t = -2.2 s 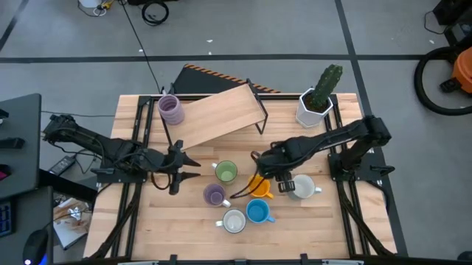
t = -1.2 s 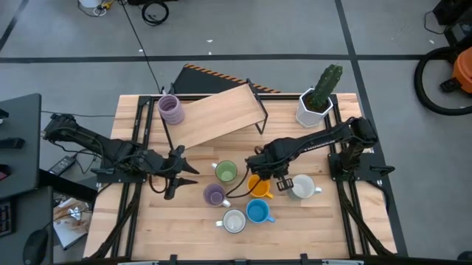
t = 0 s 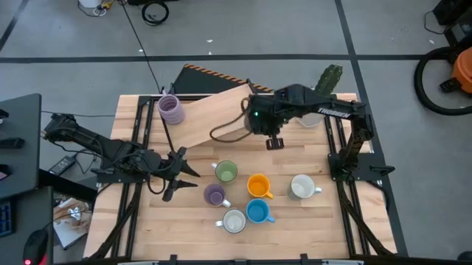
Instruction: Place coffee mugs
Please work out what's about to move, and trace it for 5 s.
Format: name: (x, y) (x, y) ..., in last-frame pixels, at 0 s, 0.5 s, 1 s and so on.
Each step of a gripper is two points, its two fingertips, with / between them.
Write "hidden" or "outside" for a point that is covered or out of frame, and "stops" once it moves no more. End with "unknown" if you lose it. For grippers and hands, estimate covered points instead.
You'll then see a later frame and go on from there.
dark grey mug: hidden hidden (244, 110) (243, 110) (242, 109) (241, 108) (239, 106) stops
robot's left gripper: (201, 177)/(198, 185) (198, 149)/(199, 157) (204, 139)/(206, 146) (206, 140)/(208, 147) (206, 140)/(207, 148) (206, 140)/(207, 148) (206, 140)/(207, 148) (212, 122)/(215, 129) (217, 100)/(220, 106) (220, 88)/(224, 93) (221, 84)/(225, 90)
robot's right gripper: (263, 131)/(262, 129) (254, 113)/(254, 111) (253, 119)/(253, 117) (251, 118)/(250, 115) (248, 118)/(247, 111) (244, 118)/(244, 110) (236, 112)/(237, 106) (241, 111)/(242, 103) (255, 100)/(257, 92) (259, 99)/(262, 91) (255, 108)/(258, 101)

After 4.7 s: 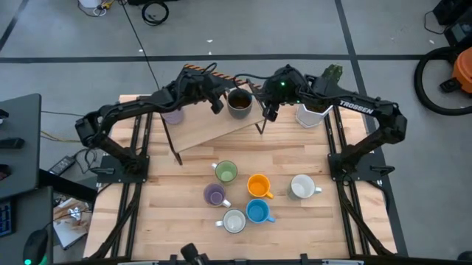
robot's left gripper: (221, 86)/(225, 91) (219, 84)/(223, 90) (214, 89)/(217, 95) (209, 88)/(213, 94) (208, 90)/(211, 97) (211, 90)/(214, 96) (214, 92)/(218, 99) (219, 89)/(222, 95) (218, 84)/(222, 90) (218, 80)/(222, 86) (217, 78)/(221, 83)
robot's right gripper: (260, 101)/(263, 94) (256, 111)/(259, 104) (249, 121)/(253, 114) (249, 129)/(253, 118) (243, 122)/(253, 110) (241, 121)/(251, 110) (238, 117)/(248, 106) (238, 114)/(248, 103) stops

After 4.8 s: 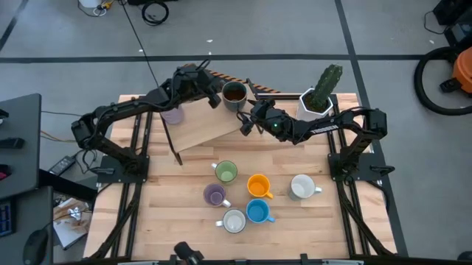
robot's left gripper: (218, 77)/(222, 83) (214, 74)/(218, 80) (210, 74)/(214, 80) (209, 80)/(211, 86) (208, 77)/(210, 84) (215, 79)/(218, 85) (215, 76)/(218, 83) (214, 94)/(215, 101) stops
robot's right gripper: (238, 111)/(247, 100) (238, 109)/(248, 99) (239, 110)/(248, 100) (239, 110)/(248, 100) (238, 112)/(247, 101) (237, 113)/(246, 103) (236, 117)/(245, 106) (236, 122)/(244, 112) (231, 123)/(239, 112) (228, 127)/(236, 116) (227, 128)/(235, 116)

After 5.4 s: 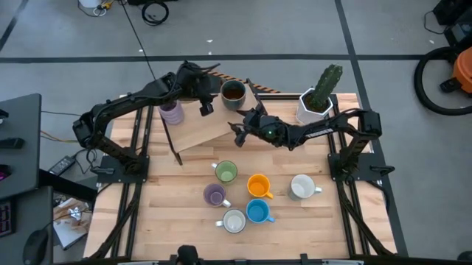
robot's left gripper: (216, 88)/(218, 95) (219, 83)/(221, 90) (219, 83)/(221, 90) (218, 83)/(221, 90) (216, 82)/(218, 89) (215, 102)/(217, 108) (209, 163)/(208, 168) (202, 179)/(202, 185) (204, 182)/(203, 188) (205, 188)/(204, 194) (205, 193)/(205, 199)
robot's right gripper: (228, 122)/(236, 111) (229, 118)/(237, 106) (230, 115)/(237, 104) (231, 113)/(238, 102) (238, 113)/(245, 102) (250, 118)/(258, 105) (252, 135)/(257, 121) (252, 143)/(257, 129) (251, 142)/(256, 129) (251, 149)/(254, 134) (250, 155)/(254, 140)

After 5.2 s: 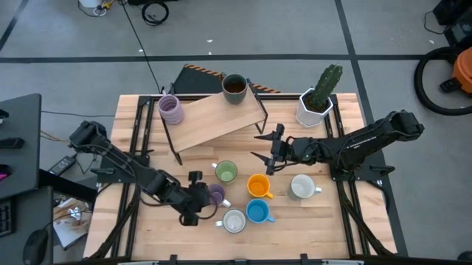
purple mug with white handle: (215, 195) (215, 195) (215, 195) (215, 195) (216, 193) (212, 191) (203, 190) (201, 179) (195, 157) (184, 140) (180, 137)
robot's left gripper: (210, 197)/(209, 204) (207, 194)/(206, 202) (208, 192)/(206, 202) (215, 198)/(213, 207) (215, 196)/(214, 203) (213, 200)/(212, 202) (202, 202)/(202, 203) (199, 190)/(199, 191) (194, 168)/(193, 169) (182, 150)/(182, 151) (175, 144)/(174, 145)

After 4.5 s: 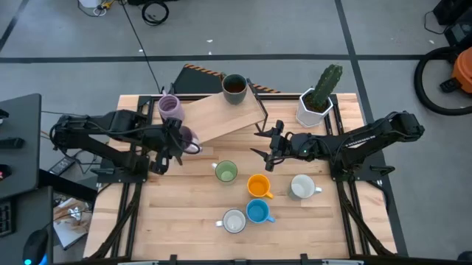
robot's left gripper: (182, 150)/(182, 151) (175, 144)/(174, 145) (176, 143)/(176, 143) (179, 144)/(178, 144) (179, 140)/(178, 143) (179, 135)/(177, 143) (187, 129)/(187, 137) (201, 148)/(202, 156) (199, 178)/(198, 185) (194, 184)/(194, 190) (195, 183)/(195, 190)
robot's right gripper: (250, 149)/(254, 134) (249, 149)/(253, 135) (249, 149)/(253, 134) (249, 150)/(252, 136) (249, 150)/(252, 136) (249, 150)/(252, 136) (249, 148)/(252, 134) (246, 146)/(248, 131) (229, 147)/(232, 132) (213, 149)/(214, 134) (209, 151)/(209, 137)

